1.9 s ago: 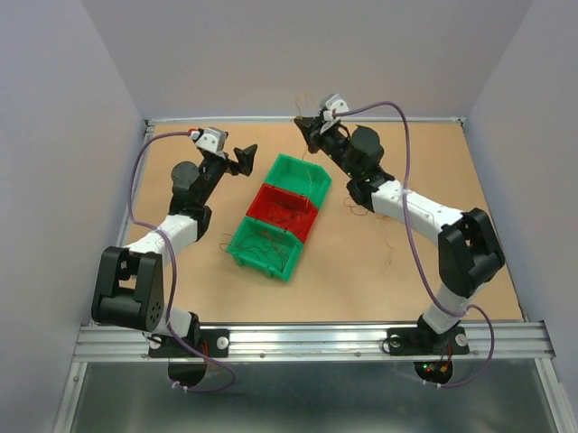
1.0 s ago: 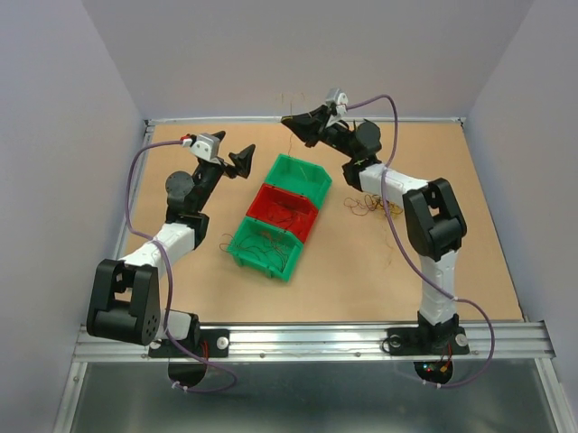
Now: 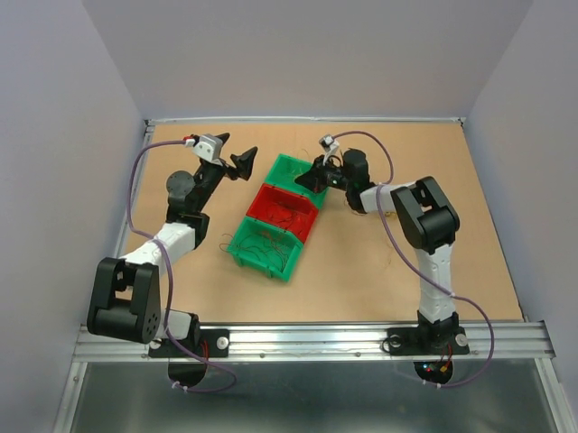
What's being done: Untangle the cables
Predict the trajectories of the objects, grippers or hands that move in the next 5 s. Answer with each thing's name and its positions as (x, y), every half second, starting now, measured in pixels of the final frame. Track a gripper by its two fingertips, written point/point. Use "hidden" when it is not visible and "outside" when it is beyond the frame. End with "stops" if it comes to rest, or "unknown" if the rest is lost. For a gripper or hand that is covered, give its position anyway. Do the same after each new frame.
yellow cable: (383, 215) (383, 215) (383, 215) (383, 215) (383, 215) (383, 215) (383, 215) (383, 215) (383, 215) (380, 215) (344, 220)
long dark cable: (368, 206) (368, 206) (368, 206) (368, 206) (368, 206) (368, 206) (368, 206) (368, 206) (368, 206) (366, 206) (336, 205)
reddish-brown cable: (372, 205) (372, 205) (372, 205) (372, 205) (372, 205) (372, 205) (372, 205) (372, 205) (372, 205) (370, 205) (336, 204)
robot's left gripper: (229, 134)/(256, 147) (232, 134)/(258, 146) (232, 135)/(258, 147) (232, 135)/(258, 146) (232, 136)/(258, 147) (235, 137)/(260, 149) (218, 133)/(248, 140) (234, 134)/(261, 149) (267, 146)/(291, 168) (265, 145)/(290, 167) (293, 167)/(309, 196)
robot's right gripper: (295, 180)/(295, 180) (297, 183)/(297, 183) (295, 187)/(304, 181) (292, 171)/(305, 163) (293, 169)/(293, 169) (290, 184)/(291, 183) (289, 171)/(300, 162) (308, 178)/(326, 169) (336, 189)/(362, 186) (351, 207)/(355, 206) (339, 195)/(339, 195)

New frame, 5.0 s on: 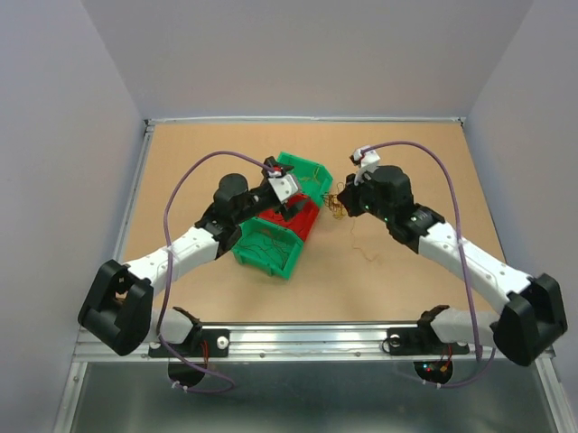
yellow cable: (344, 218) (347, 238) (345, 244) (350, 253) (351, 272) (349, 288) stops
long dark cable: (336, 204) (342, 219) (349, 233) (362, 243) (372, 266) (375, 283) stops
reddish-brown cable: (336, 203) (340, 213) (346, 222) (381, 195) (409, 156) (393, 128) (346, 174) (283, 233) (272, 242) stops
robot's left gripper: (293, 167)/(309, 197) (308, 181)/(319, 213) (331, 208)/(335, 230) (350, 233)/(350, 233) (364, 285)/(364, 285) (361, 222)/(364, 255) (271, 150)/(296, 182) (186, 150)/(222, 153) (166, 145)/(202, 144) (168, 145)/(203, 144) (170, 144)/(206, 144)
robot's right gripper: (339, 195)/(339, 195) (333, 206)/(333, 206) (338, 212)/(338, 212) (390, 144)/(390, 144) (495, 24)/(495, 24) (388, 98)/(388, 98) (334, 158)/(334, 158) (272, 227)/(272, 227) (252, 232)/(252, 232) (245, 233)/(245, 233) (253, 231)/(253, 231)

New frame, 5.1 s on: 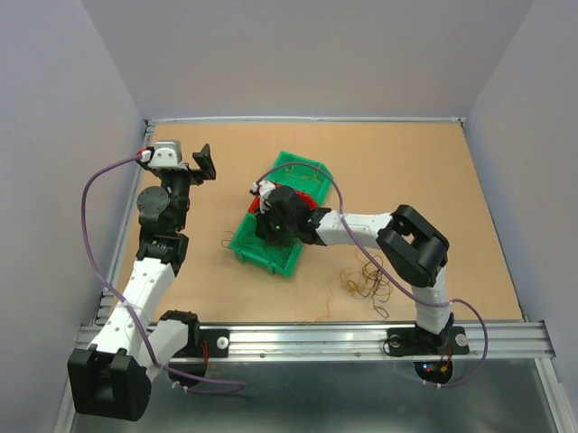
robot's left gripper: (170, 144)/(206, 144) (175, 145)/(210, 147) (176, 145)/(211, 147) (176, 146)/(211, 148) (171, 148)/(206, 148) (172, 149)/(207, 150) (174, 149)/(208, 150) (176, 149)/(209, 151) (179, 149)/(213, 152) (210, 153)/(240, 165) (309, 220)/(316, 251)
robot's right gripper: (255, 234)/(255, 234) (253, 242)/(253, 242) (249, 230)/(255, 224) (237, 236)/(250, 214) (224, 262)/(229, 238) (227, 244)/(227, 244) (245, 243)/(245, 243) (259, 247)/(259, 247) (251, 238)/(261, 224) (277, 226)/(300, 207) (376, 199)/(408, 206)

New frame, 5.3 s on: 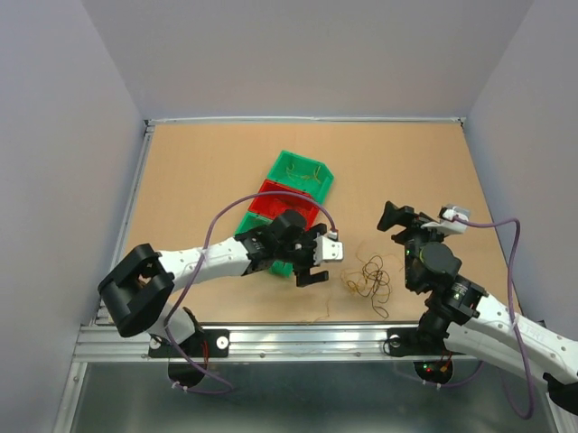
yellow cable: (349, 288) (348, 286) (339, 274) (322, 252) (322, 248) (323, 242) (337, 202) (340, 140) (307, 126) (309, 140) (346, 169)
long dark cable: (375, 282) (374, 283) (360, 279) (330, 270) (331, 263) (332, 256) (339, 244) (371, 205) (352, 195) (330, 203) (335, 213)
robot's left gripper: (323, 249)/(324, 279) (337, 273)/(337, 282) (337, 261)/(337, 261) (326, 235)/(326, 235) (326, 232)/(326, 232) (327, 228)/(327, 228) (340, 195)/(340, 195) (302, 68)/(302, 68) (242, 51)/(242, 51) (304, 84)/(304, 84) (366, 135)/(366, 135)
robot's right gripper: (389, 200)/(419, 211) (392, 202)/(422, 213) (364, 220)/(392, 213) (315, 255)/(328, 235) (317, 235)/(325, 225) (315, 225)/(320, 220) (323, 211)/(323, 211) (396, 187)/(396, 187) (414, 193)/(414, 193) (364, 192)/(383, 186) (344, 199)/(359, 177)

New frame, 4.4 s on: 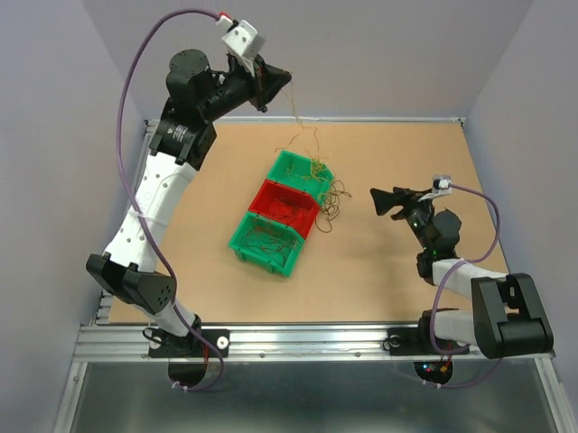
yellow cable: (304, 136) (341, 166) (357, 163) (324, 112) (289, 92) (297, 119) (298, 140) (289, 153) (289, 166) (296, 176) (298, 171)
long dark cable: (330, 201) (335, 212) (341, 215) (352, 210) (363, 208) stops
robot's left gripper: (292, 75)/(292, 75) (363, 132)/(363, 132) (378, 89)/(378, 89) (308, 73)/(308, 73) (229, 24)/(229, 24) (279, 65)/(279, 65) (290, 82)/(290, 82) (278, 115)/(278, 115) (288, 137)/(288, 137) (298, 149)/(298, 149) (299, 132)/(299, 132)
robot's right gripper: (371, 189)/(391, 187) (343, 205)/(357, 182) (339, 184)/(343, 181) (391, 174)/(393, 175) (421, 197)/(421, 197) (424, 187)/(440, 205) (424, 192)/(442, 207) (401, 197)/(421, 205) (384, 195)/(403, 195) stops

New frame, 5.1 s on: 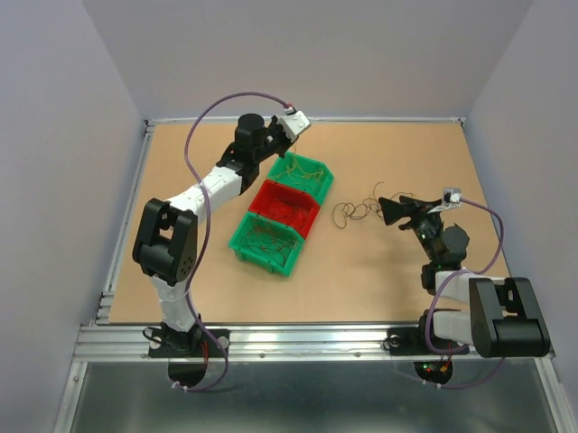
robot's left gripper: (299, 131)/(299, 131) (294, 131)/(294, 131) (292, 153)/(292, 153) (287, 159)/(287, 159) (288, 157)/(288, 157) (285, 157)/(288, 159) (269, 149)/(286, 163) (247, 120)/(267, 128) (251, 137)/(268, 144) (253, 137)/(270, 144) (256, 138)/(272, 146)
robot's right gripper: (381, 196)/(400, 194) (375, 200)/(392, 197) (353, 205)/(366, 195) (311, 177)/(323, 164) (287, 176)/(298, 165) (289, 170)/(289, 170) (296, 178)/(296, 178) (294, 179)/(294, 179) (288, 182)/(294, 177) (284, 172)/(298, 162) (304, 167)/(321, 159)

